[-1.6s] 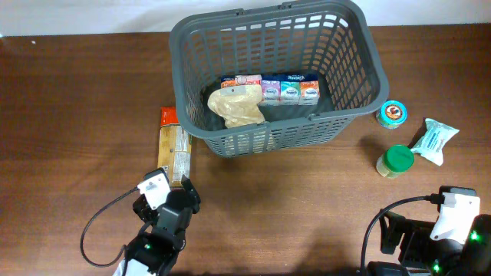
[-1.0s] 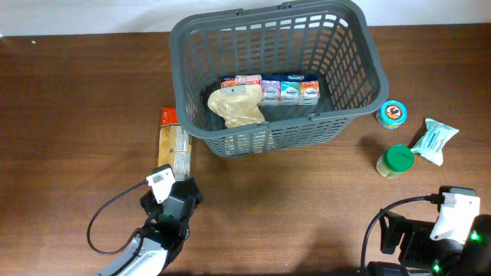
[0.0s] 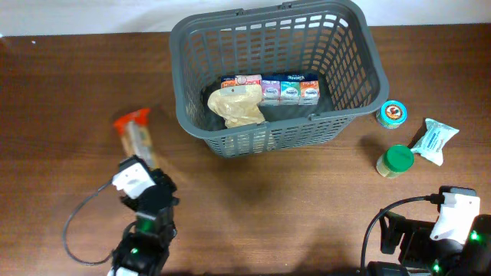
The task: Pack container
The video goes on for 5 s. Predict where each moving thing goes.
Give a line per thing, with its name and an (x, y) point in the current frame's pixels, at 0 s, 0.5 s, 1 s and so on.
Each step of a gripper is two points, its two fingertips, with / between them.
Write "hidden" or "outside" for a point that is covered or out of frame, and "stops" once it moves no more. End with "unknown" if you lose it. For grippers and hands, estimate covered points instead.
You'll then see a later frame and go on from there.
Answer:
spaghetti packet with red ends: (141, 152) (155, 176) (169, 201) (170, 202) (170, 202) (170, 202) (170, 202) (171, 197) (173, 188) (151, 141) (164, 83)
robot's left gripper: (139, 161)/(139, 161) (101, 118)/(101, 118) (97, 129)/(134, 122) (87, 151)/(126, 122) (65, 173)/(89, 129) (104, 164)/(122, 128) (133, 184)/(152, 152) (142, 184)/(155, 164) (149, 168)/(150, 166) (137, 154)/(139, 151) (81, 2)/(85, 0)

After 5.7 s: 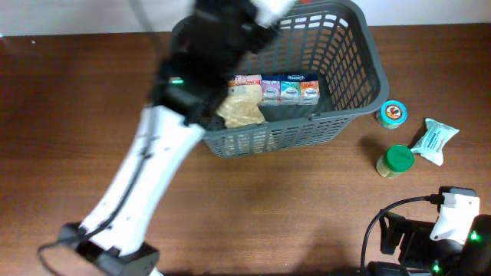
spaghetti packet with red ends: (257, 21) (277, 60) (277, 90) (279, 113) (281, 123) (282, 129) stops
robot's left gripper: outside (295, 50)/(297, 54) (303, 74)/(305, 81) (199, 29)/(246, 55) (70, 169)/(136, 171) (85, 225)/(143, 230) (126, 224)/(175, 247) stops
robot's right gripper: (382, 213)/(433, 219) (382, 213)/(433, 219) (382, 213)/(433, 219) (382, 213)/(433, 219) (382, 213)/(433, 219) (382, 213)/(433, 219) (382, 213)/(433, 219) (382, 213)/(433, 219) (380, 211)/(430, 217) (375, 194)/(423, 199) (415, 121)/(452, 149)

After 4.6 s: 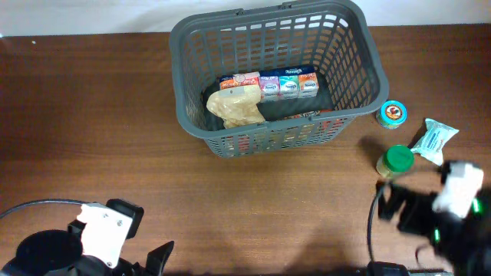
light teal wipes packet: (435, 141) (435, 141) (435, 141) (435, 141) (434, 141) (399, 105) (364, 68) (328, 31) (315, 62) (303, 92) (300, 100)
robot's right gripper: (380, 182)/(426, 193) (435, 114)/(471, 144) (434, 118)/(467, 142) (419, 134)/(447, 152) (430, 136)/(439, 142) (441, 135)/(441, 135) outside (326, 29)/(326, 29) (295, 64)/(295, 64) (306, 80)/(307, 59) (340, 14)/outside

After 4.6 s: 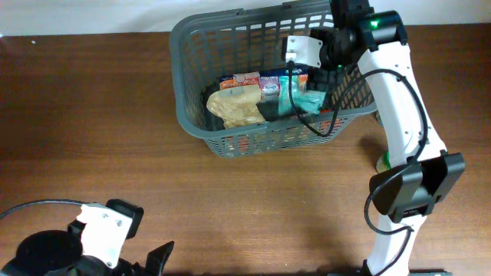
robot's right gripper: (306, 85)/(309, 48) (369, 6)/outside (439, 31)/outside (426, 106)/(477, 115) (397, 134)/(435, 151) (386, 149)/(419, 167) (382, 151)/(415, 168) (382, 149)/(414, 167) (374, 151)/(405, 166) (377, 155)/(402, 167) (381, 155)/(401, 165)

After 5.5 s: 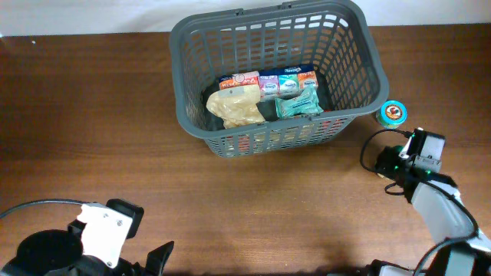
light teal wipes packet: (298, 103) (298, 103) (298, 103) (299, 103) (307, 102) stops
jar with green lid: (394, 162) (470, 95) (393, 12) (277, 59) (283, 99) (281, 106) (276, 104) stops
robot's right gripper: (382, 158)/(402, 167) (459, 83)/(485, 97) (345, 8)/(375, 7) (262, 65)/(284, 60) (267, 61)/(305, 51) (474, 34)/outside (436, 95)/(474, 114) (391, 110)/(426, 120) (380, 109)/(414, 117) (385, 100)/(418, 112) (373, 98)/(405, 108)

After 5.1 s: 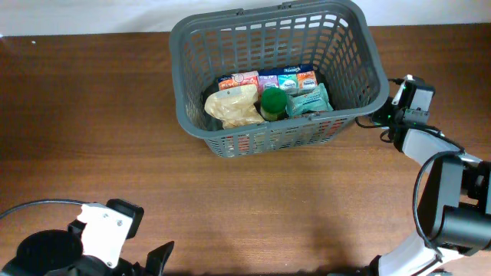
small can with blue lid: (386, 114) (386, 113) (386, 113) (386, 113) (386, 113) (386, 113) (424, 57) (390, 33) (299, 43) (260, 63) (245, 81)
robot's right gripper: (372, 100)/(405, 110) (368, 108)/(400, 118) (369, 111)/(398, 120) (373, 111)/(395, 119) (374, 111)/(394, 118) (375, 111)/(394, 118) (409, 60)/(432, 68) (368, 3)/(399, 3) (274, 46)/(297, 41) (251, 67)/(274, 61) (260, 66)/(298, 57)

